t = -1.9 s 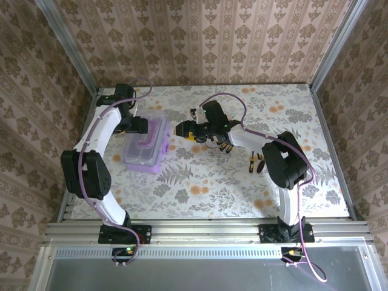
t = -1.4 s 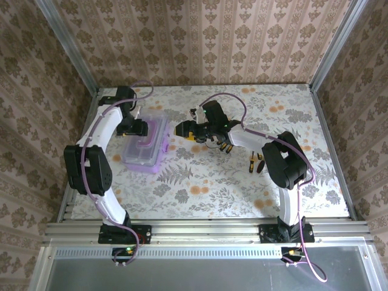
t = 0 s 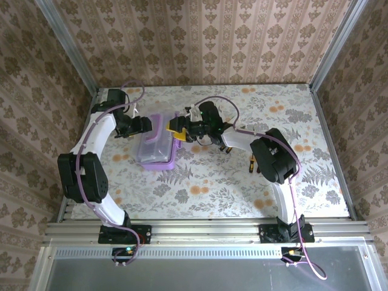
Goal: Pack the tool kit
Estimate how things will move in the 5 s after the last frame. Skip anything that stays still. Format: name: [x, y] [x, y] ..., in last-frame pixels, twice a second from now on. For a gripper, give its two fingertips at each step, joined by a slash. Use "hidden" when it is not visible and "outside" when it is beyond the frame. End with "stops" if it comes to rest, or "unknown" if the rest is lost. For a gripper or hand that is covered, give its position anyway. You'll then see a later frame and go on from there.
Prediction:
purple toolbox with clear lid: [157, 141] [158, 140] [161, 140] [164, 140] [166, 138] [164, 139] [162, 139] stops
robot's left gripper: [138, 134]/[150, 130] [139, 135]/[151, 131] [142, 136]/[154, 132] [136, 134]/[154, 126] [125, 151]/[148, 149] [115, 162]/[139, 158] [116, 163]/[140, 159] [127, 161]/[151, 162] [128, 148]/[152, 150] [132, 148]/[147, 149] [127, 148]/[141, 147]
robot's right gripper: [166, 128]/[173, 135] [165, 127]/[172, 134] [167, 129]/[175, 135] [164, 124]/[171, 131] [156, 121]/[163, 128] [144, 121]/[152, 128] [133, 124]/[142, 130] [133, 123]/[144, 129] [133, 123]/[143, 129] [138, 120]/[148, 126] [191, 112]/[202, 118]

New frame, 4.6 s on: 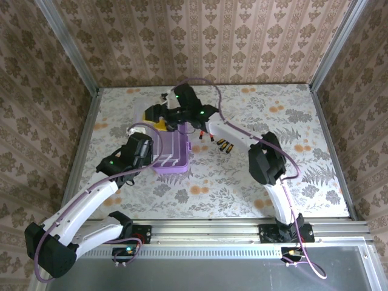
purple toolbox with clear lid: [163, 138] [160, 137] [159, 138] [157, 139] [155, 144] stops
green-handled ratchet: hidden hidden hidden hidden [275, 161] [275, 161] [275, 161] [278, 161] [278, 158] [251, 130] [190, 136]
robot's left gripper: [132, 148]/[147, 149] [126, 148]/[139, 146] [125, 147]/[139, 144] [109, 157]/[125, 143] [103, 137]/[118, 122] [162, 118]/[181, 114] [176, 124]/[193, 124] [180, 126]/[196, 126] [179, 126]/[195, 126] [159, 119]/[176, 115] [133, 115]/[149, 107]
robot's right gripper: [144, 119]/[154, 125] [190, 122]/[200, 127] [186, 141]/[191, 142] [188, 142]/[191, 143] [187, 147]/[196, 150] [251, 139]/[261, 142] [269, 155]/[278, 160] [275, 164]/[277, 165] [275, 160]/[278, 162] [250, 134]/[253, 135] [190, 137]/[193, 138]

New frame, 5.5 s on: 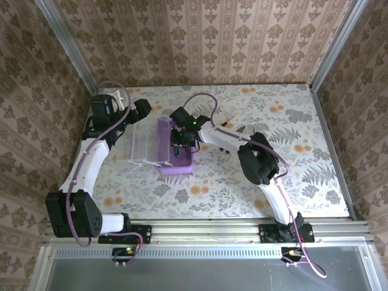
green-handled ratchet: [175, 142] [170, 146] [164, 149] stops
black and red ratchet: hidden hidden hidden [264, 161] [264, 161] [266, 161] [241, 153] [216, 146] [192, 142] [175, 152] [167, 151]
robot's left gripper: [133, 114]/[148, 105] [134, 113]/[149, 105] [135, 113]/[150, 105] [169, 121]/[184, 117] [184, 130]/[199, 129] [183, 129]/[199, 129] [179, 127]/[195, 127] [169, 125]/[186, 123] [130, 119]/[148, 111] stops
robot's right gripper: [174, 144]/[177, 144] [171, 143]/[178, 145] [175, 133]/[183, 135] [245, 128]/[254, 132] [261, 150]/[269, 154] [267, 155]/[270, 156] [268, 153]/[269, 154] [257, 142]/[259, 143] [184, 133]/[186, 133] [175, 143]/[178, 144] [173, 137]/[178, 138]

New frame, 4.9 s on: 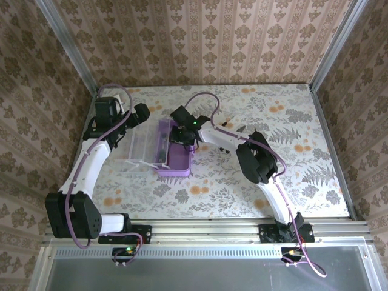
yellow and black handled file: hidden [252, 158] [252, 158] [252, 158] [251, 157] [247, 153] [232, 140] [182, 137] [155, 139] [151, 140] [151, 141]
robot's left gripper: [128, 120]/[146, 111] [156, 122]/[173, 116] [174, 129]/[191, 127] [174, 129]/[191, 127] [174, 129]/[191, 127] [170, 127]/[188, 126] [160, 123]/[179, 121] [128, 118]/[147, 110] [124, 118]/[142, 109] [125, 117]/[143, 109] [166, 125]/[184, 123]
robot's right gripper: [172, 140]/[178, 141] [224, 127]/[230, 129] [242, 160]/[250, 161] [249, 163]/[257, 165] [249, 164]/[251, 164] [248, 161]/[249, 161] [234, 148]/[236, 148] [183, 145]/[185, 145] [151, 146]/[155, 146] [151, 144]/[157, 145] [241, 135]/[250, 137]

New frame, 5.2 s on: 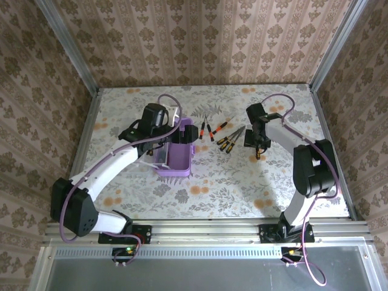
yellow and black handled file: [257, 145] [258, 145] [223, 136] [176, 132] [156, 135] [157, 139] stops
yellow and black handled file: [235, 141] [235, 141] [235, 141] [235, 141] [235, 141] [235, 141] [235, 141] [237, 142] [244, 142] [187, 136] [159, 140]
robot's left gripper: [179, 132]/[197, 133] [179, 131]/[197, 132] [167, 126]/[186, 127] [121, 118]/[141, 111] [119, 119]/[139, 110] [122, 119]/[142, 110] [163, 125]/[183, 124] [165, 126]/[184, 125] [163, 125]/[183, 125] [136, 118]/[156, 113] [125, 119]/[145, 111]
robot's right gripper: [249, 144]/[258, 146] [257, 154]/[262, 155] [242, 146]/[244, 146] [166, 144]/[168, 144] [154, 146]/[160, 146] [170, 140]/[178, 140] [230, 139]/[239, 141] [231, 145]/[237, 147] [242, 147]/[243, 148] [191, 135]/[192, 135] [157, 146]/[158, 146]

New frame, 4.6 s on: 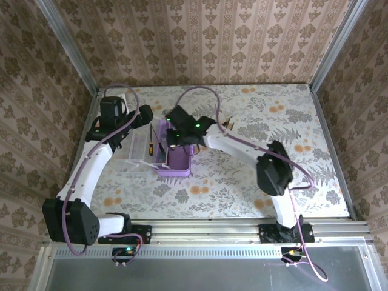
yellow and black handled file: [172, 135] [156, 141] [155, 142] stops
yellow and black handled file: [227, 139] [227, 139] [227, 139] [227, 139] [227, 139] [236, 141] [236, 141] [209, 142] [181, 143] [154, 144] [153, 144]
robot's left gripper: [128, 118]/[148, 112] [126, 119]/[146, 111] [128, 119]/[147, 111] [166, 125]/[185, 123] [166, 125]/[185, 123] [165, 124]/[184, 123] [164, 124]/[183, 122] [145, 118]/[165, 115] [121, 116]/[141, 108] stops
robot's right gripper: [172, 139]/[173, 139] [155, 146]/[159, 146] [164, 139]/[170, 138] [225, 132]/[232, 133] [225, 141]/[231, 143] [233, 145]/[239, 147] [234, 145]/[239, 146] [212, 135]/[214, 136] [154, 147]/[155, 147] [153, 148]/[160, 147] [184, 132]/[191, 132]

